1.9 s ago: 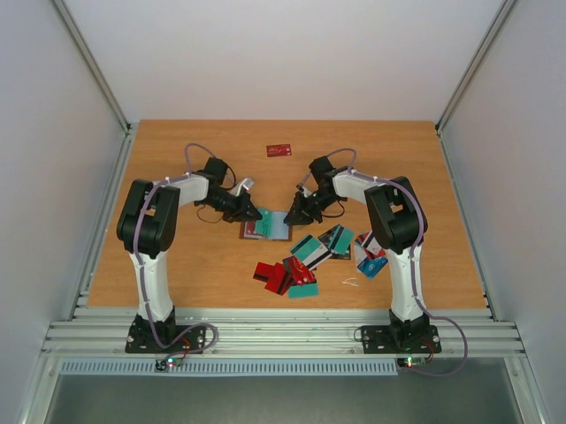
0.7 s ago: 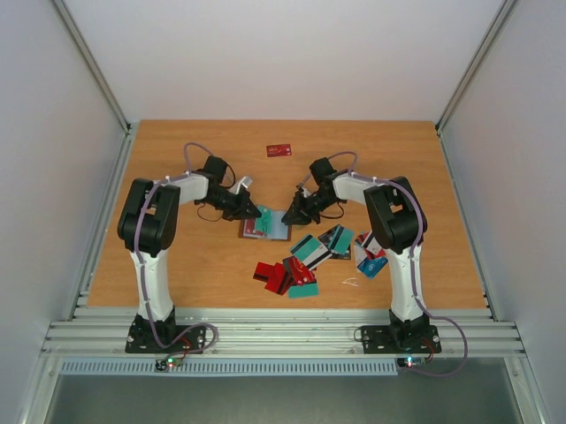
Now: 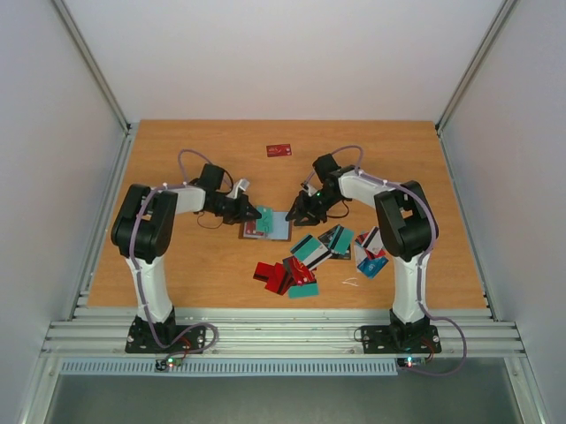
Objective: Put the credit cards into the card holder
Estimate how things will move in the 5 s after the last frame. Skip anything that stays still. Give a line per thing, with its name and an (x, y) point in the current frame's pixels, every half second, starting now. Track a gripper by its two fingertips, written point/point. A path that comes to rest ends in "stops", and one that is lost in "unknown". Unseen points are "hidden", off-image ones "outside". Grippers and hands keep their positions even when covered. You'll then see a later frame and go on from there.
teal credit card: (264, 219) (264, 219) (264, 226) (271, 226) (274, 227) (276, 227) (271, 228) stops
red credit card: (255, 224) (254, 224) (251, 226) (252, 227) (252, 227) (252, 227) (248, 230) (243, 229) (243, 229) (243, 229) hidden
robot's left gripper: (261, 216)/(261, 216) (262, 217)/(262, 217) (262, 223)/(262, 223) (268, 224)/(268, 224) (272, 225)/(272, 225) (273, 225)/(276, 223) (261, 229)/(276, 222) (225, 223)/(250, 216) (226, 228)/(247, 222) (230, 224)/(248, 218) (235, 220)/(249, 216)
robot's right gripper: (286, 222)/(292, 223) (287, 225)/(289, 226) (287, 226)/(288, 226) (286, 226)/(288, 226) (286, 226)/(288, 226) (286, 226)/(287, 226) (285, 226)/(286, 226) (285, 225)/(286, 225) (277, 221)/(281, 222) (275, 227)/(278, 228) (277, 228)/(279, 228)

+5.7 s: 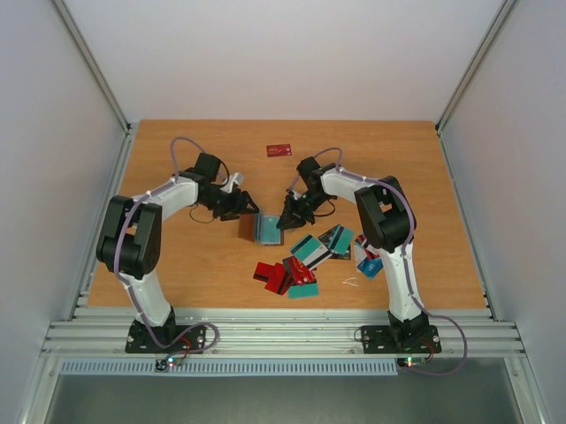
robot's left gripper: (247, 216)/(260, 212) (259, 220)/(271, 216) (269, 223)/(279, 220) (275, 225)/(280, 223) (273, 225)/(273, 225) (272, 228)/(273, 228) (274, 234)/(275, 234) (275, 234)/(275, 234) (274, 234)/(274, 234) (274, 234)/(274, 234) (265, 228)/(270, 228)
robot's right gripper: (277, 228)/(280, 229) (277, 228)/(280, 229) (280, 224)/(283, 225) (290, 212)/(294, 212) (288, 221)/(291, 222) (293, 222)/(296, 223) (292, 228)/(294, 228) (292, 228)/(292, 228) (283, 226)/(283, 226) (277, 228)/(277, 228) (273, 229)/(273, 229)

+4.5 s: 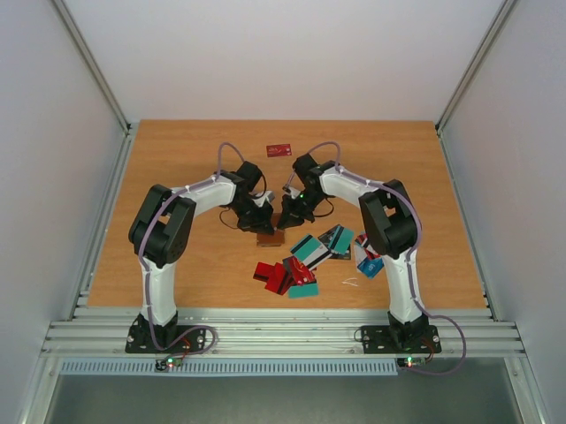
robot's left gripper: (274, 234)/(274, 234) (263, 229)/(269, 228) (256, 234)/(261, 234) (258, 234)/(262, 234) (262, 233)/(266, 233) (257, 234)/(263, 234) (266, 228)/(273, 227) (274, 231)/(279, 231) (275, 231)/(281, 230) (277, 229)/(281, 228) (280, 232)/(282, 231)
robot's right gripper: (277, 228)/(277, 228) (273, 229)/(273, 229) (272, 229)/(272, 229) (266, 233)/(271, 234) (264, 230)/(268, 230) (287, 225)/(288, 225) (285, 230)/(285, 231) stops

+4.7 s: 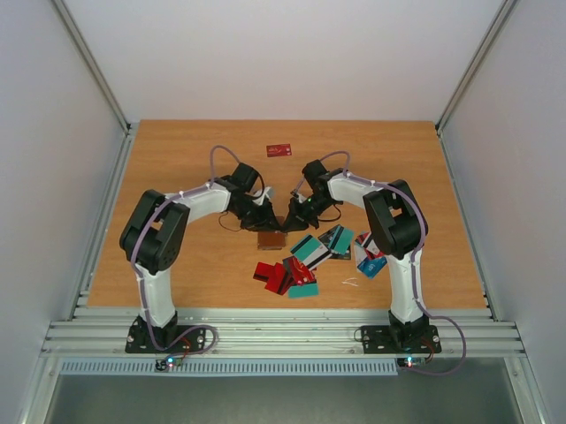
robot's right gripper: (281, 231)/(281, 231) (281, 231)/(281, 231) (284, 234)/(284, 234) (281, 238)/(281, 238) (283, 243)/(283, 243) (282, 243)/(282, 243) (282, 244)/(282, 244) (282, 244)/(282, 244) (282, 244)/(282, 244) (283, 244)/(283, 244) (276, 232)/(278, 233)

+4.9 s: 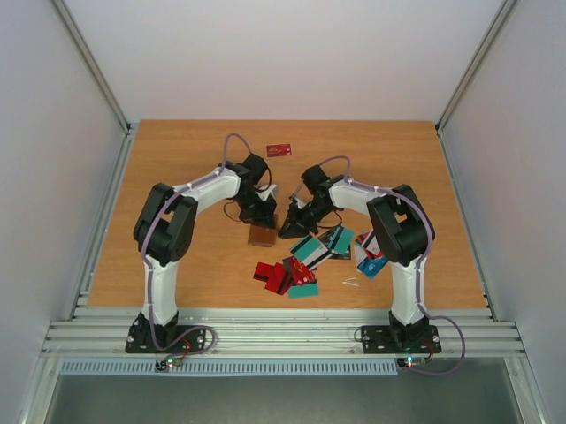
robot's left gripper: (275, 227)/(275, 227) (268, 226)/(268, 226) (271, 227)/(271, 227) (267, 224)/(269, 224) (266, 224)/(267, 224) (265, 226)/(266, 226) (264, 226)/(266, 226) (259, 220)/(266, 218) (256, 227)/(258, 227) stops
robot's right gripper: (279, 237)/(280, 237) (270, 217)/(272, 217) (266, 217)/(267, 218) (265, 219)/(266, 219) (265, 218)/(266, 219) (268, 222)/(270, 223) (266, 228)/(268, 228) (269, 230)/(270, 230) (267, 226)/(268, 227) (261, 228)/(262, 228) (261, 229)/(262, 229)

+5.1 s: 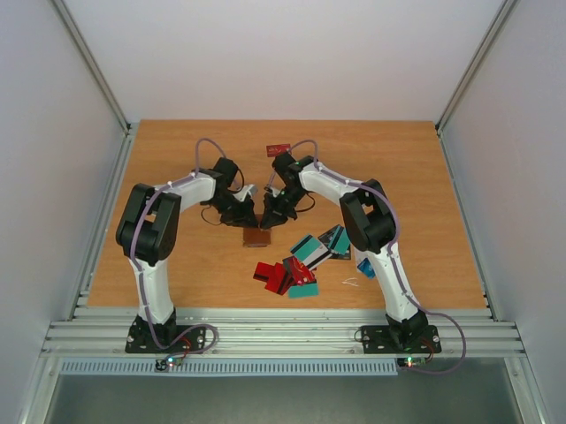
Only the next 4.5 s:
robot's left gripper: (258, 227)/(259, 227) (261, 228)/(262, 228) (261, 228)/(262, 228) (261, 228)/(262, 228) (261, 229)/(262, 229) (265, 231)/(265, 231) (257, 234)/(261, 234) (254, 238)/(256, 238) stops
robot's right gripper: (260, 228)/(262, 228) (261, 227)/(263, 227) (264, 229)/(265, 229) (263, 229)/(264, 229) (264, 230)/(265, 231) (266, 237)/(268, 237) (266, 242)/(267, 242) stops

